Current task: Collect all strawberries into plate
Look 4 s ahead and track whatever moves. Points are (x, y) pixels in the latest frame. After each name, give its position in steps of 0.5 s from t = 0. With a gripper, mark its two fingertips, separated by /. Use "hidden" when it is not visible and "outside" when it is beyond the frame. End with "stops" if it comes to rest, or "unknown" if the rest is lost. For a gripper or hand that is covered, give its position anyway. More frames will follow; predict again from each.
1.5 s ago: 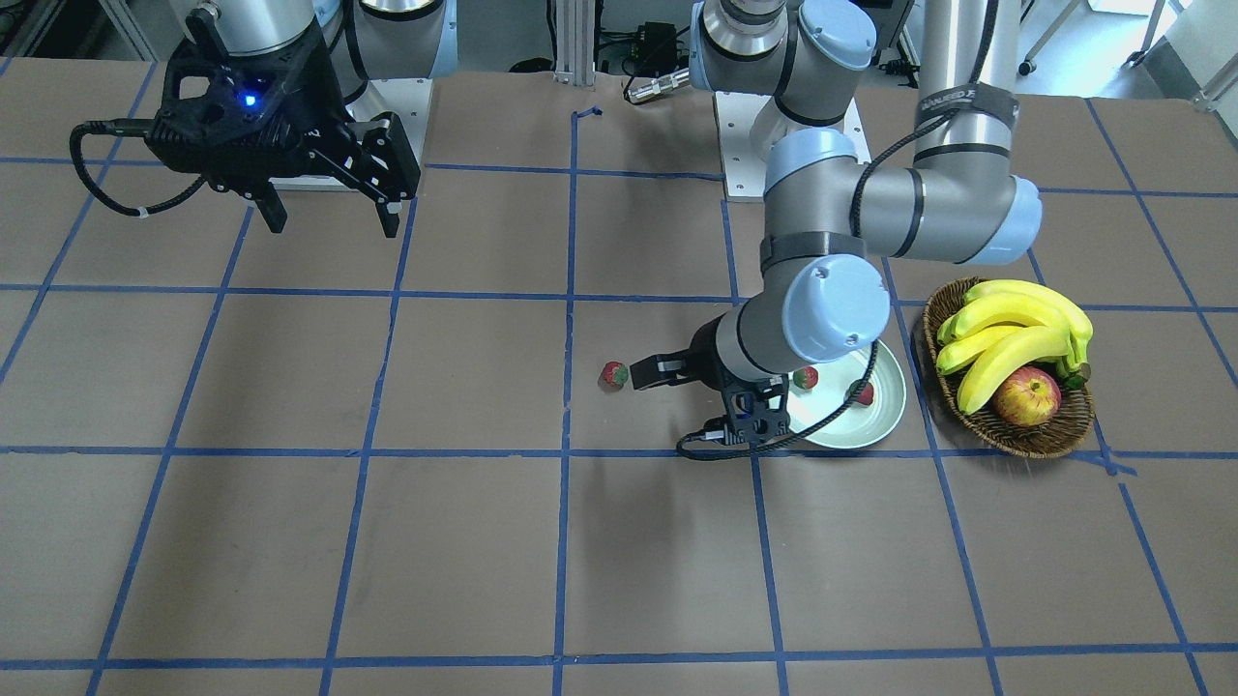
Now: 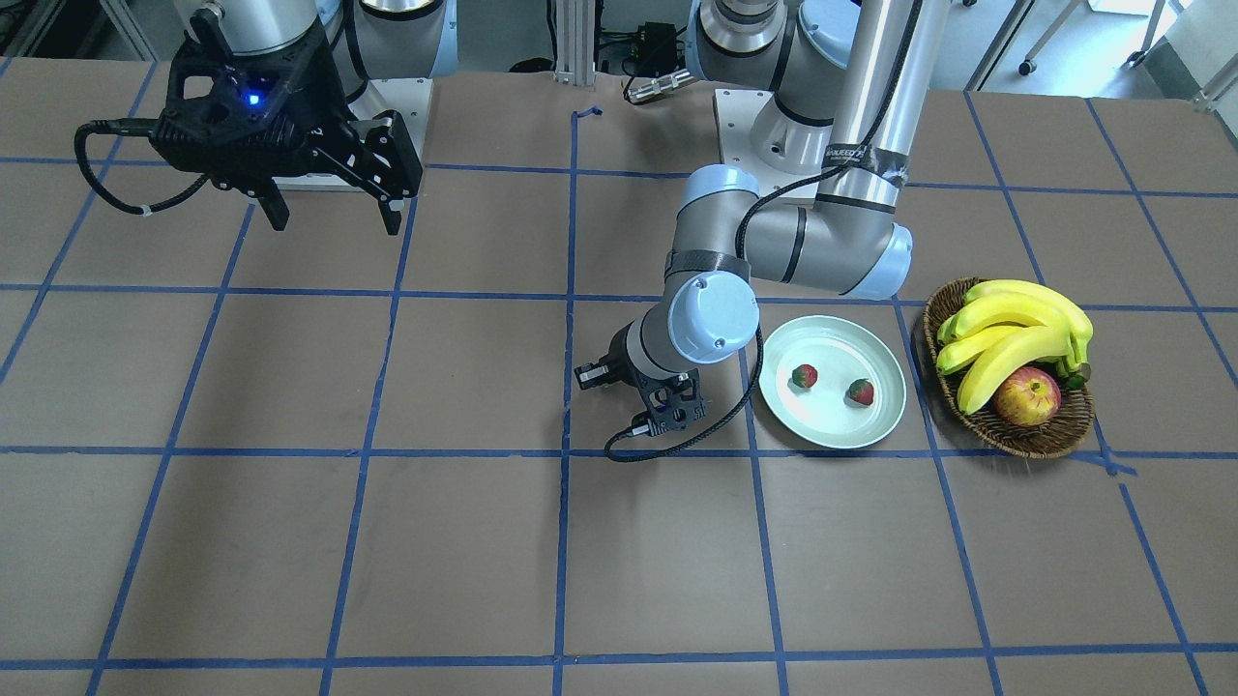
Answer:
robot's left gripper: (611, 370)/(587, 378) (652, 390)/(631, 398) (787, 376)/(764, 383) (840, 347)/(818, 352) (845, 370)/(823, 375) (885, 366)/(822, 379) (934, 333)/(861, 345) (969, 256)/(882, 266) (934, 233)/(840, 236)

